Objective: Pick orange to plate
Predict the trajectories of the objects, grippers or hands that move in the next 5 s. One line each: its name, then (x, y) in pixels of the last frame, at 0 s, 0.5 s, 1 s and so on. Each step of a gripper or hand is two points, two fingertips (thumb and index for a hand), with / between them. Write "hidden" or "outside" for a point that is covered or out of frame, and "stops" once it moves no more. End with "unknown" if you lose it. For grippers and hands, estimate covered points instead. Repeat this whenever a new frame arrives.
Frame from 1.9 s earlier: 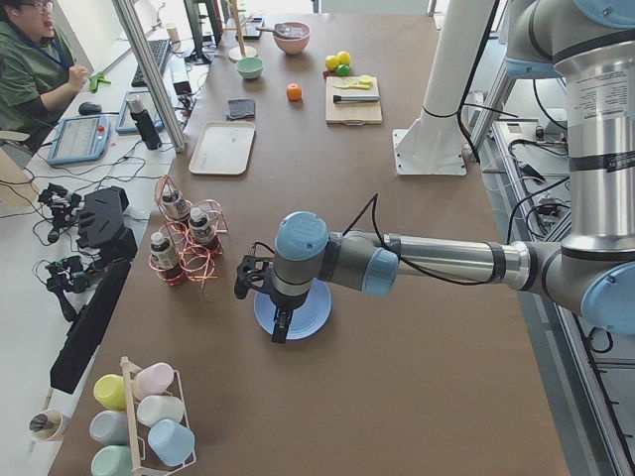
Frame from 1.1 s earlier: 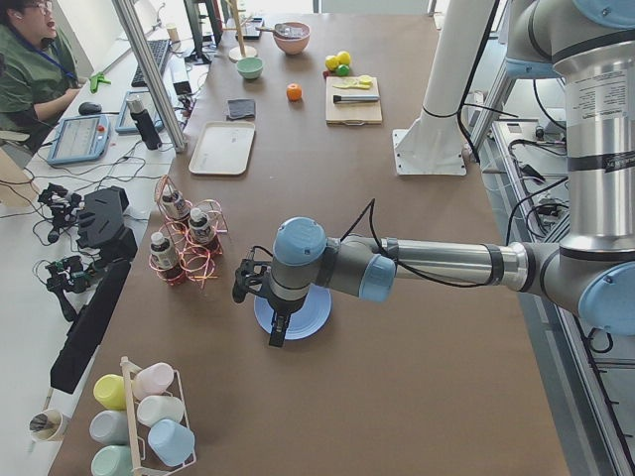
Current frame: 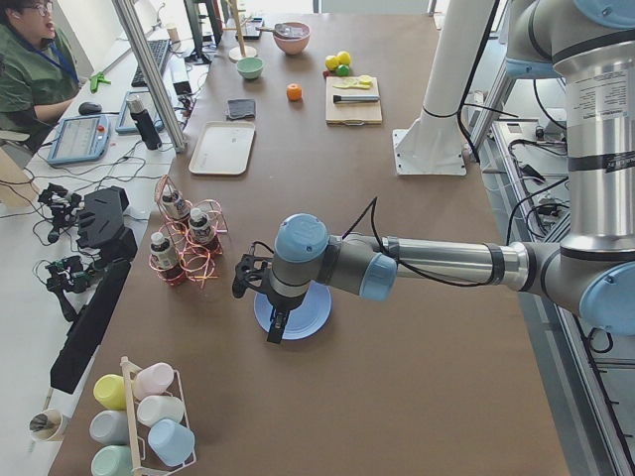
blue plate: (293, 303) (293, 303) (293, 303) (293, 303) (293, 303) (293, 303) (293, 303) (298, 301) (303, 298) (302, 289) (301, 271)
robot's left gripper: (274, 337)/(283, 302) (265, 324)/(276, 289) (276, 342)/(288, 308) (283, 363)/(293, 327) (289, 361)/(297, 326) (298, 355)/(307, 324) (302, 353)/(311, 324) (299, 351)/(309, 322) (300, 341)/(303, 331) (297, 330)/(298, 326) (294, 309)/(294, 307)

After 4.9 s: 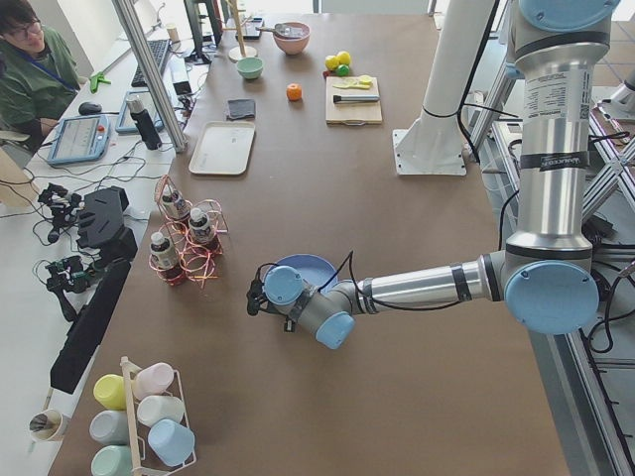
blue plate: (302, 283) (299, 240) (297, 197) (304, 163) (312, 135) (314, 140) stops
robot's left gripper: (295, 316)/(295, 314) (289, 278)/(289, 277) (293, 226)/(293, 225) (299, 180)/(299, 179) (316, 156)/(316, 155) (322, 155)/(322, 154) (321, 162)/(320, 159) (314, 162)/(310, 146) (309, 162)/(304, 142) stops
robot's right gripper: outside outside (308, 3)/outside (294, 18)/(295, 12) (291, 33)/(291, 27) (289, 48)/(290, 41) (287, 54)/(288, 46) (285, 66)/(286, 57) (286, 88)/(287, 78) (291, 97)/(292, 86) (291, 98)/(291, 89)

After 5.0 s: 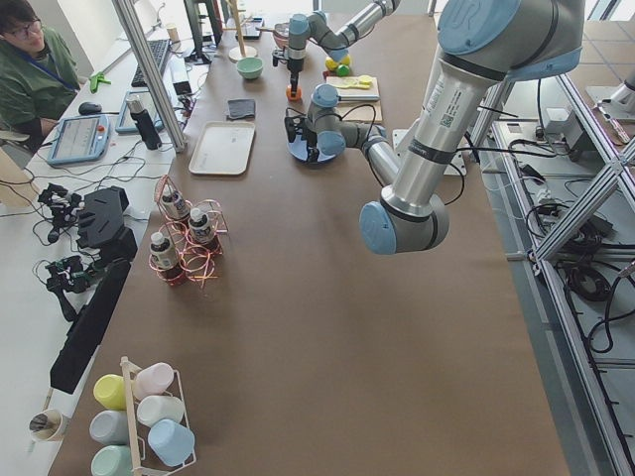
orange fruit: (294, 92) hidden hidden hidden hidden hidden (316, 139) stops
person's left hand: (82, 78)/(87, 80) (82, 78)/(87, 80) (82, 78)/(87, 80) (82, 78)/(87, 80) (82, 78)/(87, 80) (82, 78)/(87, 80) (82, 78)/(87, 80) (79, 83)/(84, 85) (74, 89)/(81, 91) stops
robot's left gripper: (308, 162)/(303, 142) (297, 165)/(294, 145) (282, 186)/(282, 164) (273, 198)/(271, 173) (279, 201)/(276, 176) (280, 199)/(278, 175) (284, 213)/(285, 188) (271, 272)/(281, 246) (265, 325)/(276, 294) (273, 349)/(281, 315) (273, 347)/(281, 313)
robot's right gripper: (291, 98)/(291, 89) (285, 99)/(286, 91) (295, 117)/(294, 109) (314, 141)/(312, 132) (318, 149)/(315, 139) (315, 146)/(312, 133) (310, 111)/(309, 98) (296, 60)/(295, 49) (298, 16)/(297, 7) (314, 3)/outside (315, 1)/outside

